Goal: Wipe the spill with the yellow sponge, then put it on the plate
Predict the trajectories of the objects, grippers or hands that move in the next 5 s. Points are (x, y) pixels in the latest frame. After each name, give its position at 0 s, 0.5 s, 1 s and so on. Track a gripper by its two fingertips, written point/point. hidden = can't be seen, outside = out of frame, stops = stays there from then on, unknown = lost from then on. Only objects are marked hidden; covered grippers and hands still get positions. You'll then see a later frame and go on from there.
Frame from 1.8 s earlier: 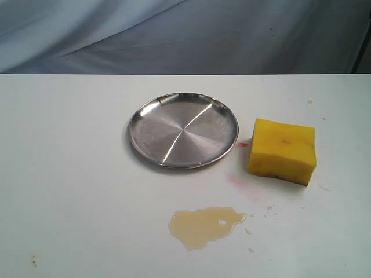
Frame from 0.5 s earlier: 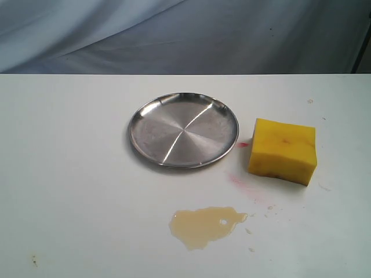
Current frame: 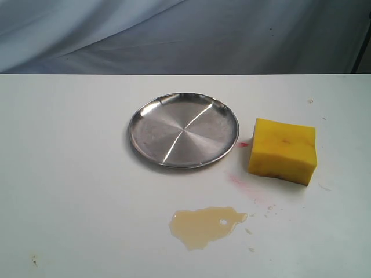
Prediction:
robot's right gripper: outside outside outside outside outside (348, 153)/(348, 153) (299, 152)/(299, 152) (279, 113)/(310, 115) (287, 127)/(322, 135) (282, 140)/(316, 148) (282, 134)/(315, 144)

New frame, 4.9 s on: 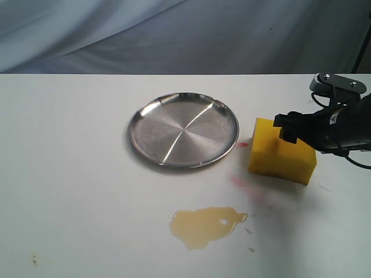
yellow sponge: (283, 152) (283, 151) (284, 151) (284, 148) (269, 142) (218, 180) (191, 215) (192, 219) (212, 220) (228, 213) (245, 207)
robot's right gripper: (281, 134)/(314, 143) (287, 134)/(316, 143) (284, 138)/(316, 148) (291, 141)/(306, 146) (275, 127)/(284, 129) (223, 161)/(232, 160) (189, 203)/(196, 200) (198, 207)/(205, 205) (219, 205)/(225, 204) (260, 192)/(265, 191) (250, 194)/(255, 194)

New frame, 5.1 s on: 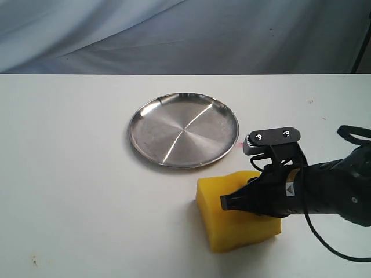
yellow sponge: (238, 211) (258, 214) (268, 217) (239, 214) (221, 212) (250, 210) (220, 220) (191, 231) (233, 231) (286, 203) (263, 215)
robot's right gripper: (243, 198)/(249, 197) (238, 218)/(243, 217) (287, 198)/(292, 198) (258, 173)/(262, 173) (218, 200)/(223, 198) (260, 199)/(264, 199) (256, 183)/(261, 183) (196, 214)/(201, 213) (241, 218)/(246, 217) (292, 192)/(297, 192) (277, 196)/(281, 197)

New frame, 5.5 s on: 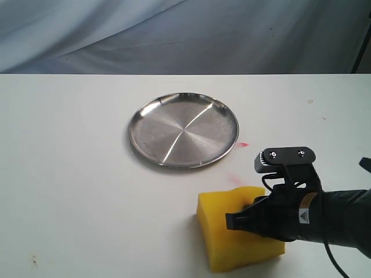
yellow sponge: (241, 228) (220, 229) (202, 229) (192, 229) (203, 223) (237, 205) (272, 188) (293, 177) (294, 176) (309, 182) (302, 191)
robot's right gripper: (247, 216)/(252, 215) (218, 220)/(223, 220) (206, 218)/(211, 217) (202, 213)/(207, 213) (207, 216)/(211, 215) (248, 194)/(252, 194) (279, 181)/(283, 181) (303, 141)/(307, 142) (302, 149)/(306, 150) (326, 161)/(330, 162) (314, 188)/(319, 188)

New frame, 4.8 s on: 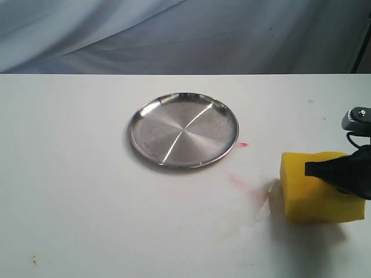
yellow sponge: (322, 187) (272, 197) (232, 155) (192, 113) (187, 127) (187, 133) stops
robot's right gripper: (328, 175)/(333, 176) (277, 184)/(281, 183) (223, 120)/(227, 120) (201, 105)/(204, 105) (194, 115)/(198, 116) (180, 109)/(209, 109) (224, 64)/(249, 66) outside outside outside outside

